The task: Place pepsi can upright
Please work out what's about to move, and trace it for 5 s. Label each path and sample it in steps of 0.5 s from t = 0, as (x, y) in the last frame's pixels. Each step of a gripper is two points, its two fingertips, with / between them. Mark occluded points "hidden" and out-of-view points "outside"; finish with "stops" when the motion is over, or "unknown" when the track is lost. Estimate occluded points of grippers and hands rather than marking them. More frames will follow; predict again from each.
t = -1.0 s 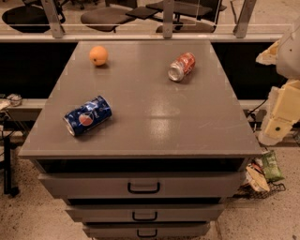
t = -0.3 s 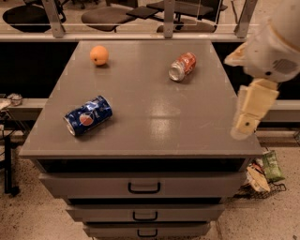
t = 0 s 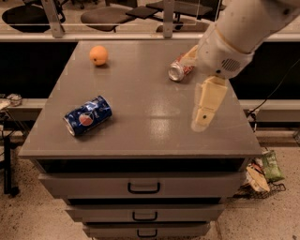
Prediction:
robot gripper: (198, 128)/(181, 62) (172, 124)/(151, 61) (163, 122)/(141, 60) (146, 117)/(123, 55) (126, 110)/(98, 52) (115, 113)/(86, 62) (107, 120)/(81, 70) (100, 128)/(76, 79) (93, 138)/(72, 92) (90, 135)/(74, 100) (88, 129)/(79, 101)

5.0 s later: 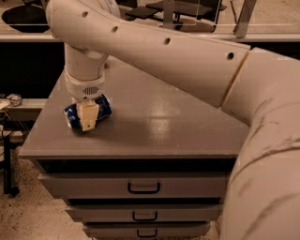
blue pepsi can: (88, 112) (90, 105) (94, 93) (98, 78) (103, 71) (113, 75) (121, 79) (126, 86) (128, 91) (135, 93) (137, 94)
robot gripper: (88, 129)/(79, 101) (90, 123)/(81, 94) (92, 110)/(84, 81) (93, 95)/(86, 65) (95, 88)/(89, 55) (104, 89)/(103, 58) (112, 91)/(115, 61) (114, 95)/(120, 69) (115, 97)/(124, 75) (122, 98)/(133, 79) (131, 104)/(146, 76)

